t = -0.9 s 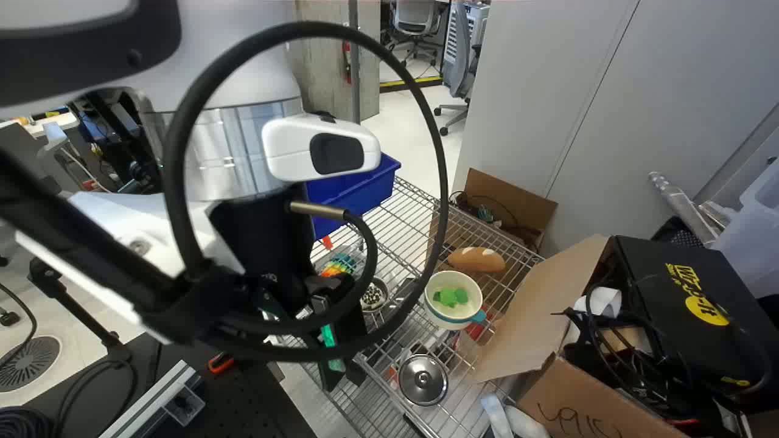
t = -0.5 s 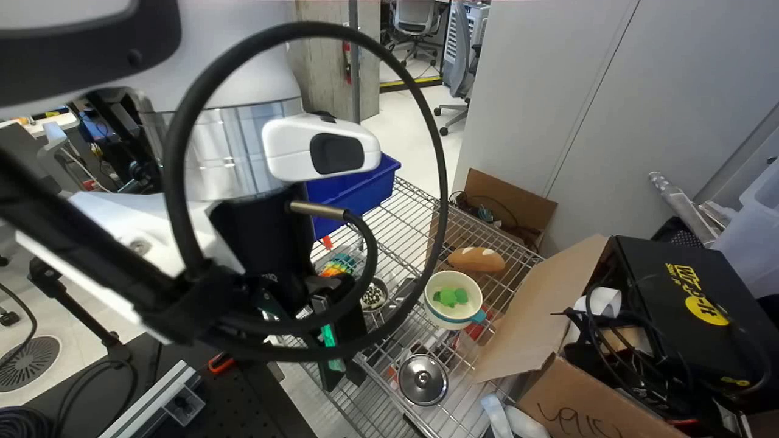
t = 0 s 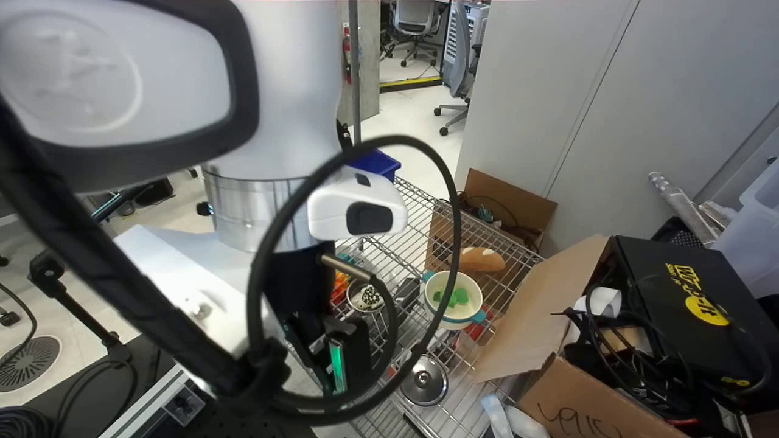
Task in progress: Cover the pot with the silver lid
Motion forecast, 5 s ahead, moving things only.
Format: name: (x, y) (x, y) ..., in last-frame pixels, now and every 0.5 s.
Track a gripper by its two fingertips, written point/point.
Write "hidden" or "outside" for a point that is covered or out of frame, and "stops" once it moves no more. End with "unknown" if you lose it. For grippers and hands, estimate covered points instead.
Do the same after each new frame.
silver lid: (422, 380) (422, 380) (422, 380) hidden (422, 380) (422, 380) (422, 380) (422, 362) (422, 338) (403, 299) (370, 290)
gripper: (332, 403)/(271, 356) (374, 388)/(335, 335) (428, 378)/(392, 333) (444, 386)/(411, 345) (448, 396)/(417, 357) (446, 395)/(416, 359) (439, 391)/(418, 366) (431, 381)/(425, 373) (435, 357)/(429, 350) (410, 296)/(404, 290) (379, 287)/(374, 282)

